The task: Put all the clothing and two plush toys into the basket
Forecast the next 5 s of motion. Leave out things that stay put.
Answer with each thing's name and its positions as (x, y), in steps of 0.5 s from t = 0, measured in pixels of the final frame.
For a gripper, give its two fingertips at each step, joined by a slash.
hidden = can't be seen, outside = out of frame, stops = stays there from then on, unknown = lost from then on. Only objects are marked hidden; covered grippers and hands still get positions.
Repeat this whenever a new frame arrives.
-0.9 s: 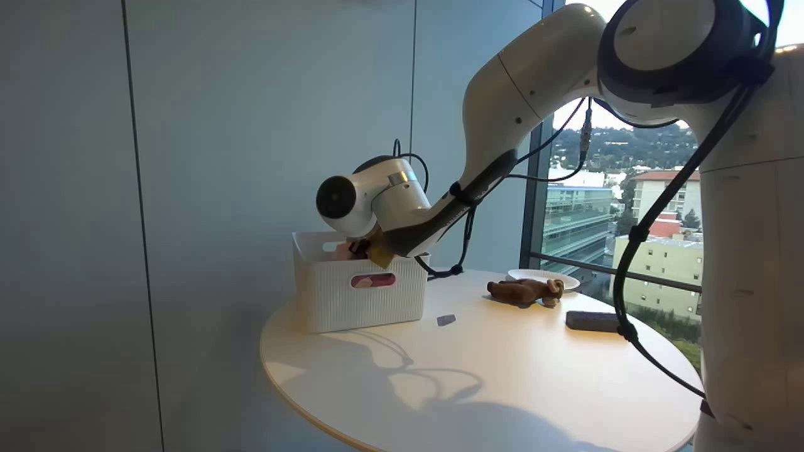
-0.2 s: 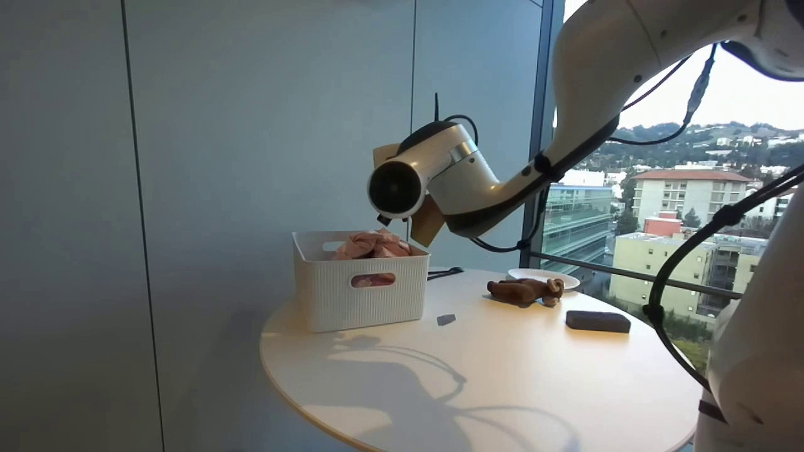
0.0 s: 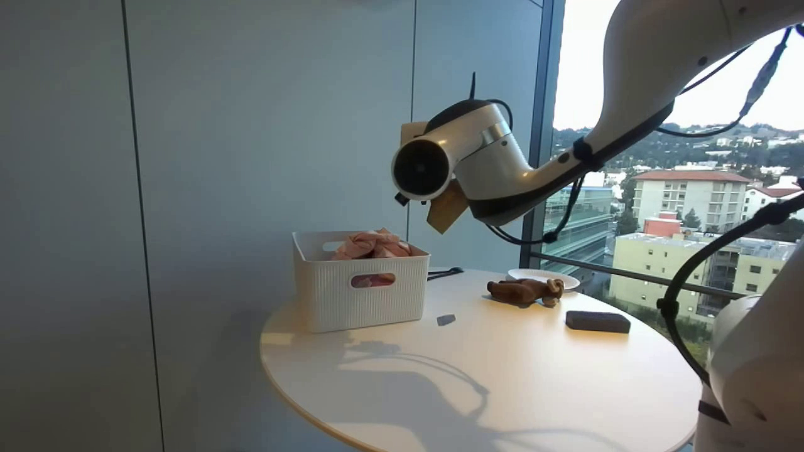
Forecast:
brown plush toy: (525, 293) (525, 293) (525, 293) (525, 293) (526, 293) (526, 290) (513, 275) (482, 253) (434, 237) (386, 227) (344, 238)
gripper: (433, 163)/(408, 191) (525, 199)/(494, 220) (540, 250)/(509, 266) (541, 283)/(510, 297) (532, 287)/(502, 299) (524, 296)/(504, 304) (504, 287)/(498, 290) (493, 246)/(489, 249) (466, 199)/(462, 203) (378, 232)/(374, 236) (344, 227)/(340, 234)

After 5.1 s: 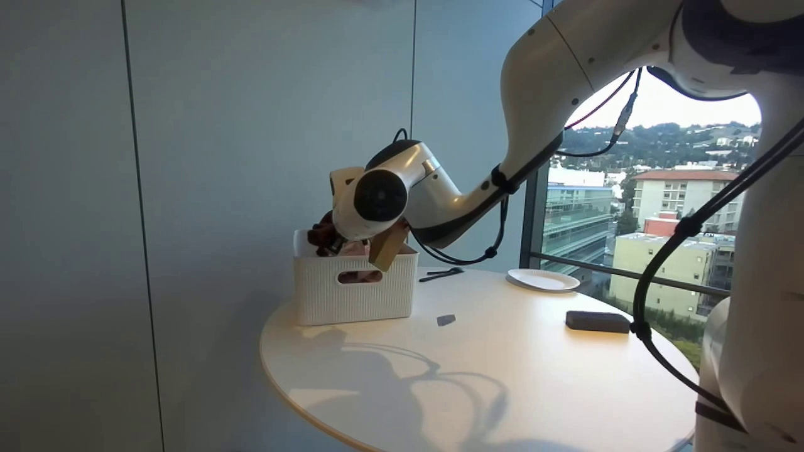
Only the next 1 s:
brown plush toy: (338, 240) (329, 260) hidden
gripper: (343, 225)/(338, 234) (359, 211)/(342, 237) (425, 204)/(400, 230)

